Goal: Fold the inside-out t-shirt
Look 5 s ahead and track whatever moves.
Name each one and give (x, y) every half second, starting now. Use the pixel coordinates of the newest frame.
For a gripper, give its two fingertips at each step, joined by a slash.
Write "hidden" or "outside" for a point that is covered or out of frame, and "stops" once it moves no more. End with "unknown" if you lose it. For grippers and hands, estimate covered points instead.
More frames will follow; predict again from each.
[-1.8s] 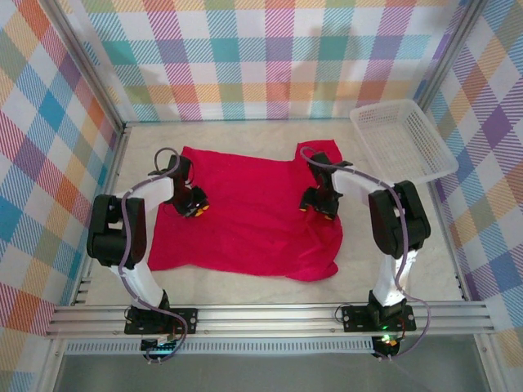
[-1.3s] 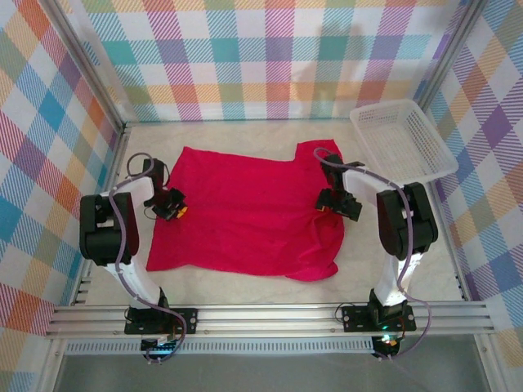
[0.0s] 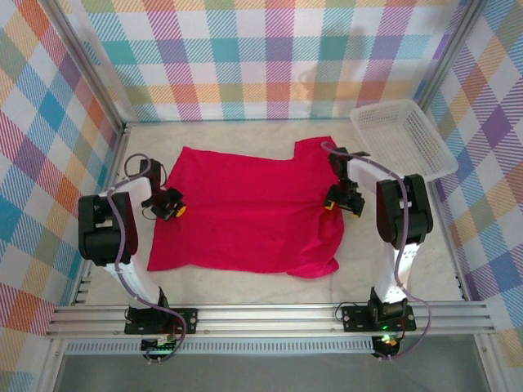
red t-shirt: (249, 212) (249, 211) (248, 210) (248, 199) (250, 171) stops
robot's left gripper: (181, 212)/(182, 211) (176, 213)/(176, 212) (187, 202)/(189, 200) (198, 183)/(199, 182) (177, 183)/(182, 177) (149, 225)/(154, 216) (156, 223)/(156, 223) (150, 208)/(151, 208) (141, 192)/(141, 191) (157, 198)/(157, 198) (163, 200)/(163, 199)
robot's right gripper: (334, 209)/(353, 215) (355, 208)/(372, 215) (308, 220)/(327, 227) (300, 184)/(317, 191) (293, 159)/(313, 165) (311, 204)/(330, 210) (315, 228)/(335, 236) (315, 216)/(315, 216) (324, 209)/(324, 209) (286, 162)/(298, 168) (288, 184)/(301, 190)

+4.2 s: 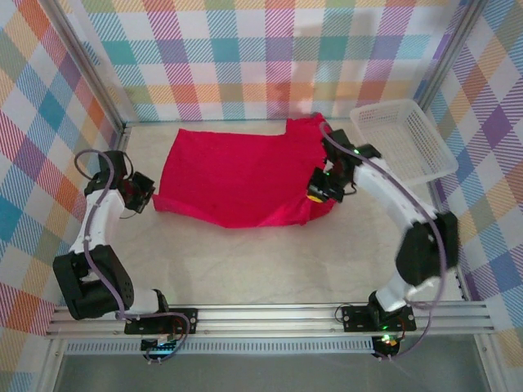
red t-shirt: (249, 175) (248, 175) (248, 175) (248, 176) (248, 176) (249, 177) (255, 183) (258, 191) stops
robot's left gripper: (151, 193)/(151, 193) (158, 198)/(158, 198) (164, 200)/(164, 200) (167, 202)/(167, 202) (169, 204)/(169, 203) (170, 203)/(170, 203) (171, 200)/(171, 200) (172, 202)/(172, 202) (172, 203)/(172, 203) (161, 210)/(161, 210) (160, 208)/(160, 208)
robot's right gripper: (312, 197)/(312, 197) (292, 184)/(306, 189) (287, 181)/(300, 187) (289, 180)/(304, 186) (287, 179)/(303, 186) (295, 176)/(295, 176) (317, 260)/(322, 262) (316, 228)/(327, 233) (312, 237)/(330, 247) (339, 215)/(340, 215) (346, 239)/(366, 247)

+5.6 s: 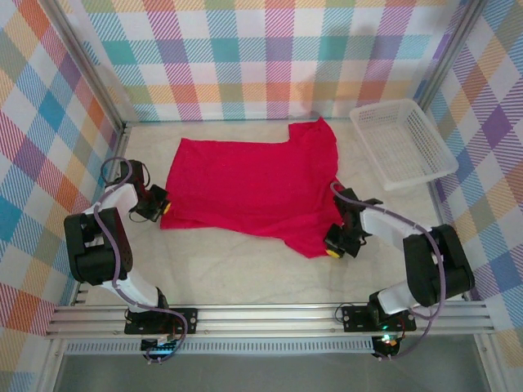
red t-shirt: (261, 189) (259, 186) (257, 184) (257, 184) (258, 184) (258, 184) (258, 181) (254, 164) (248, 160) (248, 154) (241, 170)
robot's left gripper: (168, 207)/(168, 207) (170, 206)/(170, 205) (171, 205)/(172, 205) (172, 204)/(172, 204) (173, 204)/(173, 203) (173, 204)/(173, 204) (172, 204)/(172, 204) (137, 168)/(137, 168) (130, 154)/(131, 154) (91, 81)/(91, 80) (52, 48)/(52, 48)
robot's right gripper: (330, 253)/(331, 253) (316, 195)/(329, 203) (333, 208)/(339, 211) (325, 207)/(330, 210) (319, 203)/(326, 207) (317, 204)/(324, 208) (322, 204)/(322, 204) (344, 133)/(344, 133) (345, 148)/(345, 148) (381, 97)/(381, 97) (425, 88)/(425, 88)

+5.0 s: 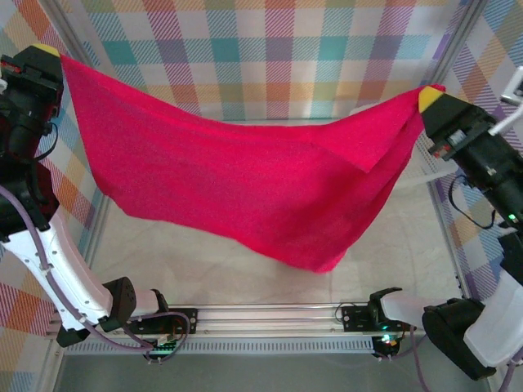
red t-shirt: (241, 170) (249, 183) (266, 109) (268, 151) (267, 180) (265, 188) (264, 191) (263, 193) (259, 194) (252, 194) (244, 197)
robot's left gripper: (53, 48)/(53, 48) (152, 88)/(152, 88) (116, 34)/(116, 34) (155, 157)/(155, 157) (177, 233)/(177, 233) (161, 229)/(161, 229) (155, 234)/(155, 234) (156, 217)/(162, 209) (209, 182)/(212, 179) (189, 183)/(191, 180) (172, 190)/(174, 187)
robot's right gripper: (423, 87)/(423, 87) (340, 89)/(340, 89) (375, 34)/(375, 34) (344, 172)/(344, 172) (341, 241)/(341, 241) (348, 256)/(348, 256) (350, 261)/(352, 264) (348, 238)/(352, 243) (328, 176)/(331, 179) (326, 175)/(327, 175) (330, 174)/(335, 178)

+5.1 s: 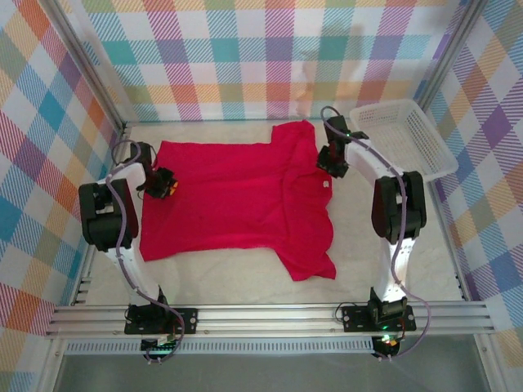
red t-shirt: (242, 198) (242, 198) (243, 198) (243, 198) (243, 197) (243, 197) (242, 197) (242, 197) (234, 199) (224, 201) (222, 202)
robot's left gripper: (174, 189)/(176, 186) (182, 189)/(183, 187) (182, 190)/(183, 188) (182, 190)/(183, 188) (182, 190)/(183, 188) (181, 193)/(182, 191) (176, 195)/(177, 194) (180, 174)/(185, 170) (202, 170)/(206, 166) (170, 179)/(173, 175) (177, 176)/(182, 170)
robot's right gripper: (321, 168)/(329, 172) (286, 173)/(293, 178) (285, 172)/(296, 180) (287, 178)/(292, 182) (291, 177)/(294, 179) (298, 173)/(299, 174) (311, 174)/(315, 175) (300, 158)/(314, 165) (279, 147)/(289, 154) (308, 147)/(318, 154) (288, 153)/(299, 159)

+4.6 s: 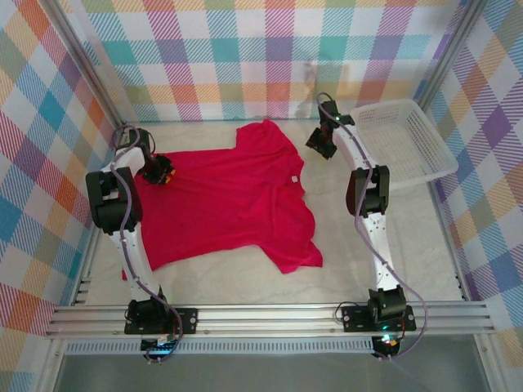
red t-shirt: (222, 202) (222, 202) (223, 203) (226, 206) (227, 207) (228, 205) (231, 203) (231, 203) (235, 202) (241, 199) (248, 197)
robot's left gripper: (170, 179)/(173, 175) (182, 171)/(187, 166) (201, 184)/(206, 178) (211, 184)/(217, 178) (196, 194)/(204, 187) (190, 203)/(199, 194) (187, 210)/(197, 201) (186, 213)/(197, 203) (186, 213)/(198, 202) (188, 204)/(200, 193) (184, 222)/(196, 210)
robot's right gripper: (311, 147)/(320, 154) (278, 159)/(288, 165) (290, 209)/(299, 215) (292, 221)/(305, 227) (273, 167)/(283, 173) (277, 146)/(284, 152) (287, 146)/(297, 153) (277, 180)/(287, 185) (287, 154)/(298, 160) (304, 167)/(319, 175) (303, 232)/(318, 240)

